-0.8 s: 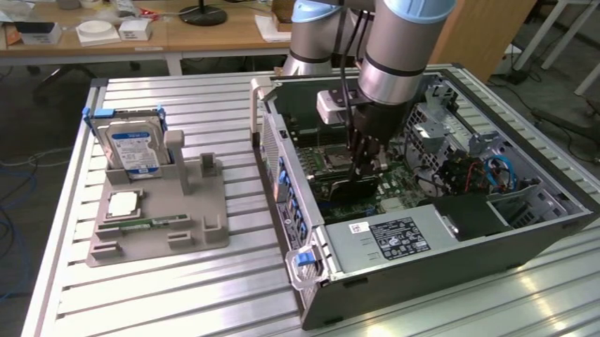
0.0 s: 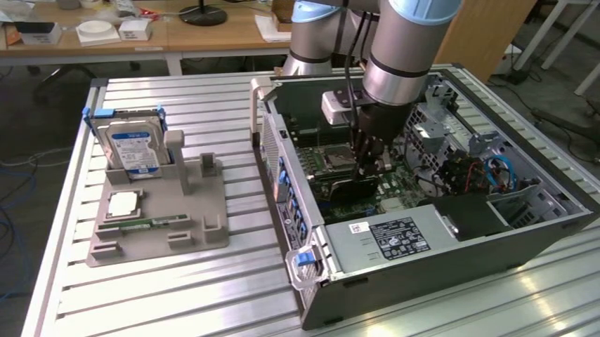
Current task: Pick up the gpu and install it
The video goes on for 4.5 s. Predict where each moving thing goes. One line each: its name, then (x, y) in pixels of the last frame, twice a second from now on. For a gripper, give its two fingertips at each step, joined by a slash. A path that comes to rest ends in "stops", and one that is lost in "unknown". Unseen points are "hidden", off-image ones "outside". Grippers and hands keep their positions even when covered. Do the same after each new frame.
gripper: (359, 176)/(359, 176) (358, 177)/(358, 178) (358, 179)/(358, 179) (357, 180)/(357, 180) (357, 180)/(357, 180) (357, 179)/(357, 179) (358, 176)/(358, 176) (355, 176)/(355, 176) (351, 177)/(351, 177) (346, 178)/(346, 178)

